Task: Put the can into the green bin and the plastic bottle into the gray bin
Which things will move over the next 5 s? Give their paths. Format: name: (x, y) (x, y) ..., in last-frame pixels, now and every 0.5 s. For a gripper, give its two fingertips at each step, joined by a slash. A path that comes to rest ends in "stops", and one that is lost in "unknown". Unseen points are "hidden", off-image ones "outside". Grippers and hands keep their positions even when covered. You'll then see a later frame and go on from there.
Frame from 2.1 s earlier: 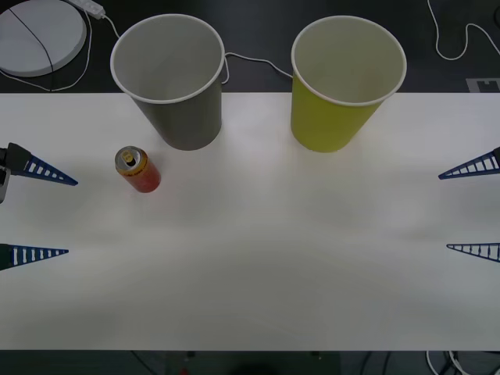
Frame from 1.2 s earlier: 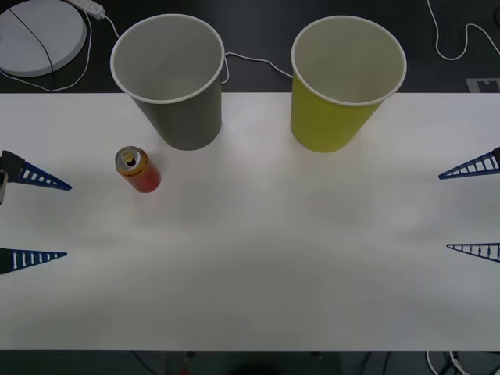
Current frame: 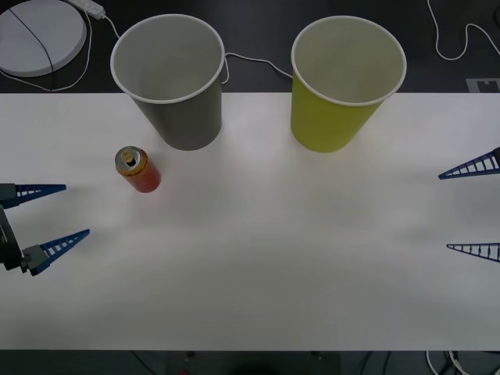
red and gold soda can: (138, 170) (138, 170) (138, 170) (138, 170) (138, 170) (138, 170) (140, 171) (146, 171) (139, 171) (110, 178) (75, 187)
robot's left gripper: (88, 232)/(67, 190) (97, 222)/(73, 184) (111, 213)/(85, 179) (126, 205)/(99, 173) (144, 198)/(117, 167) (161, 189)/(134, 159) (176, 183)/(149, 154) (170, 175)/(159, 162) (162, 172)/(156, 165) (132, 184)/(127, 176) (91, 196)/(89, 187)

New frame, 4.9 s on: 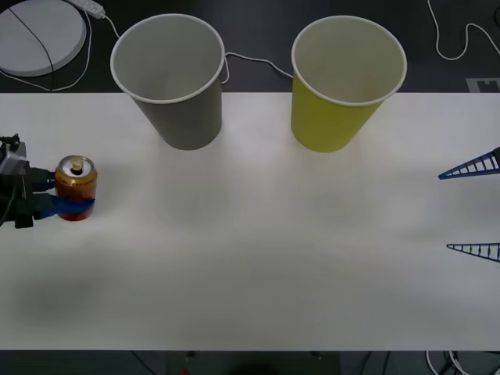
red and gold soda can: (76, 188) (67, 177) (58, 165) (51, 152) (89, 108) (158, 50) (230, 4) (295, 1) (332, 0) (362, 0) (369, 11)
robot's left gripper: (96, 197)/(94, 188) (63, 187)/(62, 176) (57, 183)/(59, 171) (70, 172)/(71, 158) (110, 132)/(108, 119) (180, 72)/(175, 62) (248, 14)/(240, 7) outside outside outside outside

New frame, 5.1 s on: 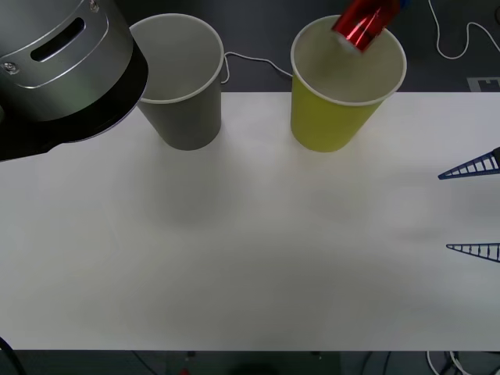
red and gold soda can: (368, 15) (320, 87) (317, 93) stops
robot's left gripper: (403, 0)/outside (401, 6)/outside outside outside (162, 28)/outside (100, 77)/(93, 37) (45, 109)/(54, 62) (2, 132)/(22, 80) (12, 169)/(28, 112) (15, 219)/(31, 158) (27, 235)/(43, 172)

